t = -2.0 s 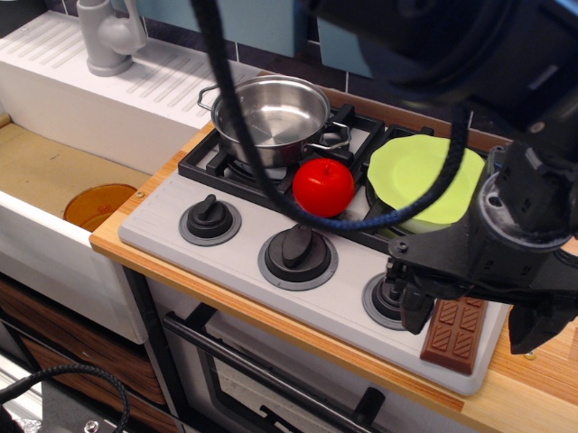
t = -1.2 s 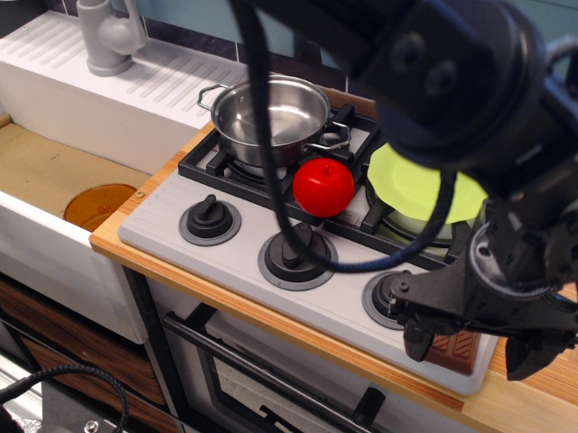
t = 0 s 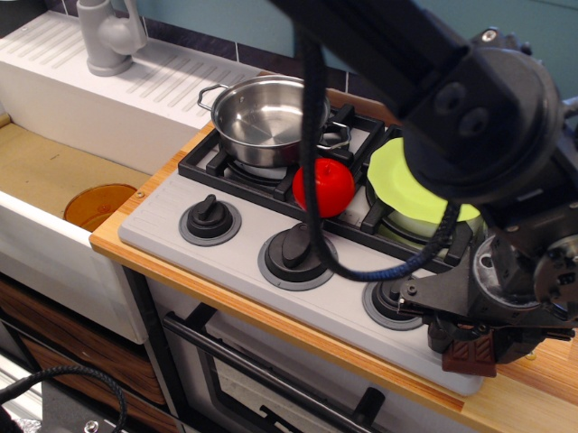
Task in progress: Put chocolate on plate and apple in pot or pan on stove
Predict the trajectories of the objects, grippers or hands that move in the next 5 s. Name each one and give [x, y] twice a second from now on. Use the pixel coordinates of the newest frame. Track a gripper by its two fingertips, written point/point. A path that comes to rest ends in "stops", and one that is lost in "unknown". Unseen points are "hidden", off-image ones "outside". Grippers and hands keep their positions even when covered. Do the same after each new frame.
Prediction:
brown chocolate bar: [472, 332] [474, 335] [494, 270] [491, 202] [476, 170] [458, 167] [438, 181] stops
black robot gripper: [438, 352]/[502, 363] [438, 352]/[505, 364] [458, 284]/[530, 298] [455, 217]/[524, 229] [442, 187]/[504, 198] [425, 170]/[490, 182] [406, 161]/[480, 176] [398, 162]/[479, 179] [380, 144]/[467, 168] [356, 126]/[439, 153] [340, 124]/[422, 150]

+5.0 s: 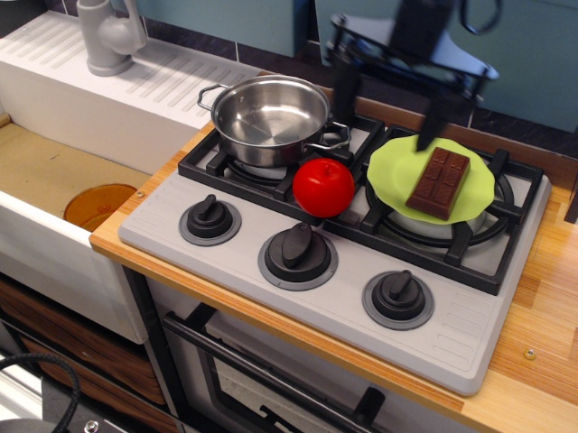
red apple: [323, 188] [323, 188] [323, 188] [323, 188] [323, 188] [323, 188] [322, 188] [312, 137] [299, 49] [282, 65] [278, 101]
black robot gripper: [340, 124]/[422, 150] [309, 128]/[387, 156] [289, 139]/[365, 167] [286, 160]/[361, 185] [283, 181]/[359, 203] [280, 203]/[355, 224] [278, 209]/[350, 228] [265, 155]/[341, 180] [250, 64]/[323, 93] [239, 82]/[304, 106] [236, 107]/[300, 129]

